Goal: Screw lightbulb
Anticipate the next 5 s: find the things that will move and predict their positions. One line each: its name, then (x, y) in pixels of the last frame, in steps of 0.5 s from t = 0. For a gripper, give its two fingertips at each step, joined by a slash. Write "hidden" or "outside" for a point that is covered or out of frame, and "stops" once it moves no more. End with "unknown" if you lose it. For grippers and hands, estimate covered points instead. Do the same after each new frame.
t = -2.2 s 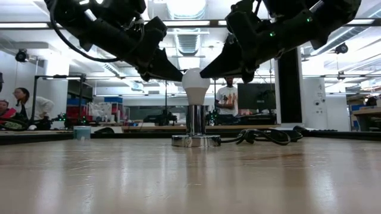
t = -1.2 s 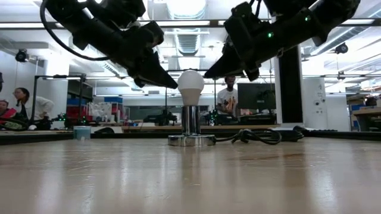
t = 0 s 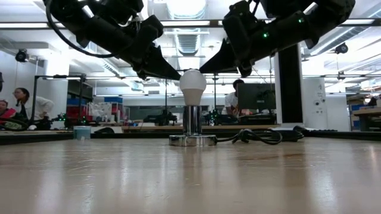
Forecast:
white light bulb: (192, 88) (192, 88) (192, 89) (192, 89) (192, 89) (192, 89) (193, 88) (196, 90) (190, 111) (186, 125) (194, 130)
chrome lamp socket with cord: (192, 128) (192, 128) (192, 128) (192, 128) (192, 128) (192, 128) (195, 128) (205, 128) stops
robot's left gripper: (180, 78)/(180, 78) (180, 77)/(180, 77) (180, 75)/(180, 75) (184, 67)/(184, 67) (184, 78)/(184, 78) (182, 79)/(182, 79) (182, 78)/(182, 78) (181, 80)/(181, 80) (170, 94)/(170, 94) stops
robot's right gripper: (201, 71)/(201, 71) (203, 73)/(203, 73) (203, 65)/(203, 65) (203, 66)/(203, 66) (202, 78)/(202, 78) (204, 80)/(204, 80) (205, 79)/(205, 79) (206, 71)/(206, 71) (214, 84)/(214, 84) (214, 87)/(214, 87) (235, 122)/(233, 122)

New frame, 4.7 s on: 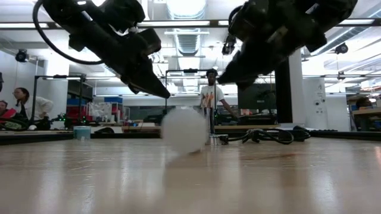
white light bulb: (186, 130) (199, 131) (212, 132) (199, 133) (151, 133) (126, 134) (156, 133) (195, 133) (215, 133) (187, 133) (139, 134)
robot's left gripper: (169, 97)/(169, 97) (168, 95)/(168, 95) (176, 76)/(176, 76) (147, 33)/(147, 33) (115, 37)/(115, 37) (104, 51)/(104, 51) (102, 33)/(102, 33) (104, 38)/(104, 38) (108, 51)/(106, 50) (109, 64)/(108, 63) (110, 75)/(109, 74)
robot's right gripper: (219, 82)/(219, 82) (236, 131)/(234, 132) (229, 79)/(228, 80) (254, 27)/(254, 27) (268, 11)/(268, 11) (288, 8)/(287, 8) outside outside outside outside outside

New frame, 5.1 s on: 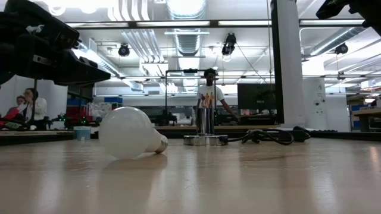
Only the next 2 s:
white light bulb: (130, 134) (159, 133) (186, 133) (204, 133) (181, 133)
robot's left gripper: (110, 77)/(109, 76) (110, 85)/(108, 85) (109, 92)/(108, 92) (109, 97)/(107, 97) (108, 98)/(107, 98)

